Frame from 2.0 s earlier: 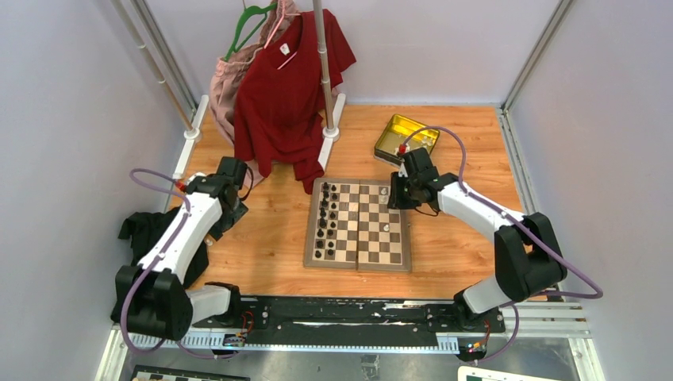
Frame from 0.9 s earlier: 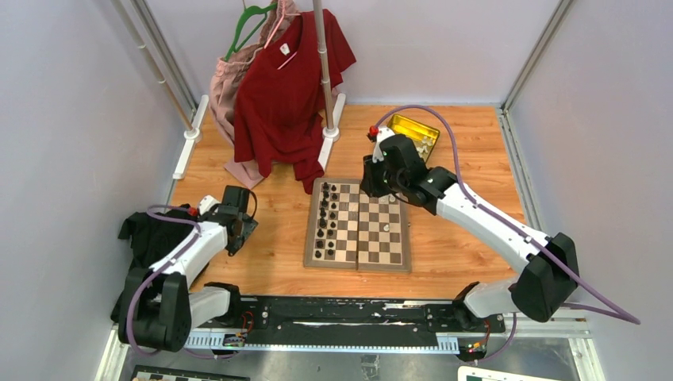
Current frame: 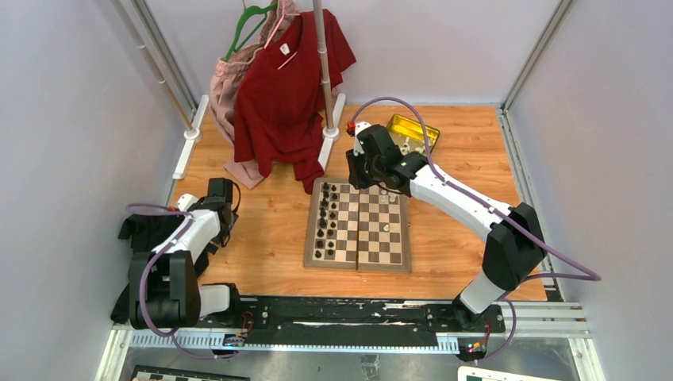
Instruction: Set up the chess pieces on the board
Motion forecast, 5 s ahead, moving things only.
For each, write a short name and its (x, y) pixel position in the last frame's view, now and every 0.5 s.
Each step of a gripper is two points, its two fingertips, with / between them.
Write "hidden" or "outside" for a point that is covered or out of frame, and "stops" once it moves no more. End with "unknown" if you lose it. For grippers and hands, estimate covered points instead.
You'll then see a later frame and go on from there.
left gripper: (214, 254)/(207, 247) (212, 252)/(205, 246) (210, 248)/(204, 244) (211, 244)/(206, 241) (213, 242)/(208, 239) (220, 228)/(215, 224) (234, 210)/(228, 207) (280, 184)/(274, 182) (325, 203)/(320, 201) (360, 214)/(356, 212) (380, 217)/(376, 215)
right gripper: (352, 186)/(361, 189) (352, 187)/(360, 190) (350, 185)/(359, 188) (350, 185)/(359, 188) (352, 184)/(360, 187) (361, 179)/(370, 182) (372, 174)/(380, 177) (390, 170)/(399, 173) (418, 167)/(425, 171) (434, 165)/(441, 169) (436, 166)/(444, 170)

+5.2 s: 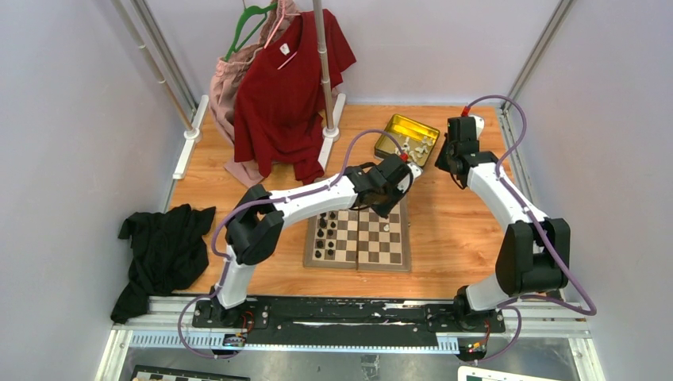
left gripper: (386, 217)/(382, 215) (387, 217)/(383, 215) (387, 219)/(383, 217) (388, 219)/(381, 215) (385, 211)/(377, 207) (382, 203)/(373, 199) (373, 194)/(363, 190) (351, 191)/(342, 186) (348, 189)/(339, 185) stops
right gripper: (436, 166)/(444, 170) (435, 165)/(443, 169) (435, 165)/(443, 169) (435, 163)/(442, 168) (433, 153)/(441, 158) (431, 143)/(439, 147) (424, 127)/(432, 131) (410, 127)/(419, 130) (404, 137)/(414, 139) (403, 139)/(411, 141) (401, 140)/(406, 141)

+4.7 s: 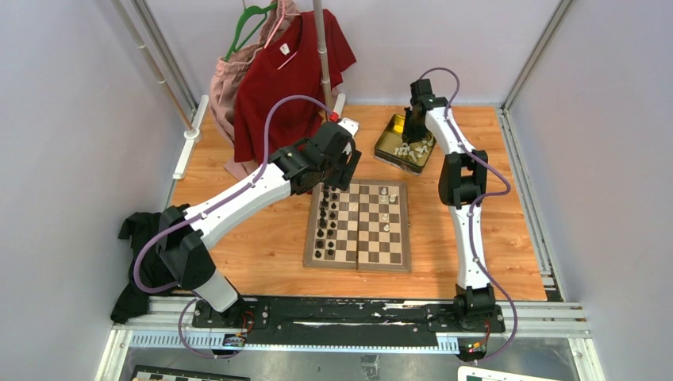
tall white chess piece: (406, 142) (401, 141) (394, 121) hidden hidden hidden hidden hidden hidden hidden (361, 145)
left gripper: (346, 190)/(336, 186) (348, 187)/(336, 183) (372, 164)/(366, 160) (384, 145)/(379, 140) (387, 142)/(382, 137) (384, 144)/(381, 139) (381, 146)/(378, 141) (378, 149)/(375, 144) (374, 152)/(372, 147) (371, 155)/(368, 151) (366, 157)/(364, 153)
right gripper: (404, 141)/(409, 142) (399, 138)/(404, 140) (393, 117)/(396, 120) (384, 129)/(386, 133) (375, 134)/(377, 138) (371, 135)/(374, 139) (369, 137)/(371, 141) (367, 139)/(369, 144) (364, 141)/(367, 146) (362, 144)/(365, 149) (363, 147)/(367, 154)

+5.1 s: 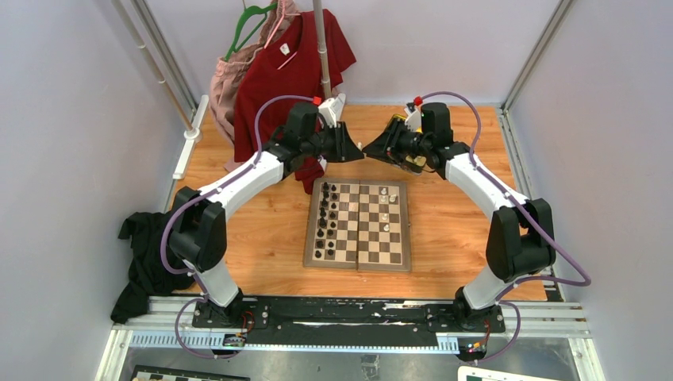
tall white chess piece: (361, 145) (360, 148) (352, 167) (355, 170) stops
left gripper: (365, 158)/(363, 154) (362, 161)/(361, 157) (353, 180)/(351, 176) (354, 183)/(352, 179) stops
right gripper: (363, 148)/(367, 156) (363, 153)/(368, 160) (365, 152)/(370, 159) (363, 155)/(370, 164) (360, 159)/(367, 168) (358, 164)/(364, 172) (357, 166)/(363, 172) stops

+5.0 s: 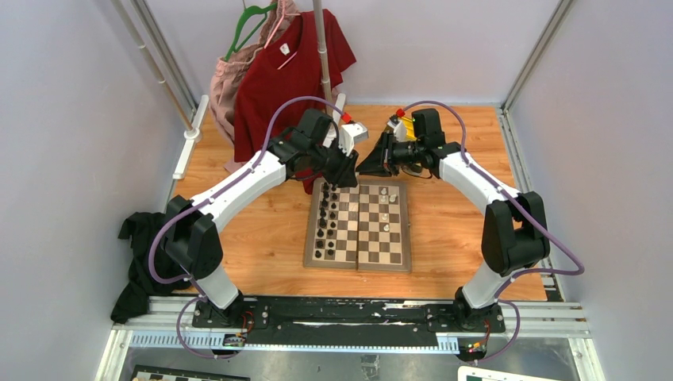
tall white chess piece: (357, 173) (356, 174) (360, 175) (373, 177) hidden hidden hidden hidden hidden hidden (394, 217)
left gripper: (357, 186)/(355, 182) (357, 186)/(355, 182) (357, 186)/(339, 190) (350, 185)/(329, 195) (345, 185)/(327, 196) (340, 184)/(324, 197) stops
right gripper: (355, 169)/(359, 174) (355, 170)/(358, 174) (359, 169)/(361, 173) (374, 170)/(377, 173) (386, 193)/(389, 195) (397, 216)/(401, 217) (394, 219)/(399, 220) (391, 222)/(396, 223) (390, 223)/(395, 224) (390, 223)/(398, 224) (387, 205)/(395, 208)

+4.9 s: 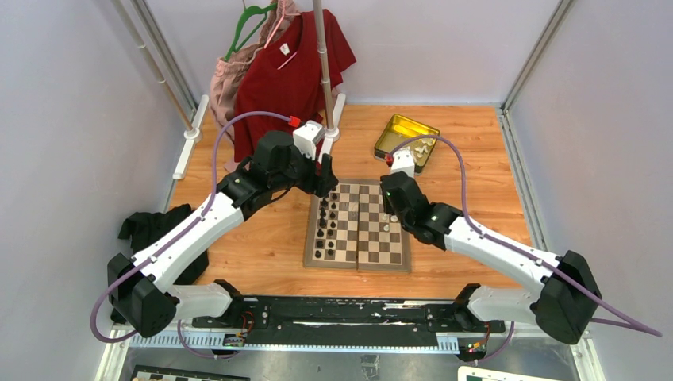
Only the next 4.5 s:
right gripper: (386, 212)/(394, 214) (392, 169)/(401, 171) (397, 143)/(407, 145) (397, 144)/(408, 146) (398, 149)/(408, 151) (400, 154)/(407, 155) (400, 152)/(405, 153) (404, 144)/(410, 145) (397, 162)/(403, 163) (388, 196)/(394, 197)

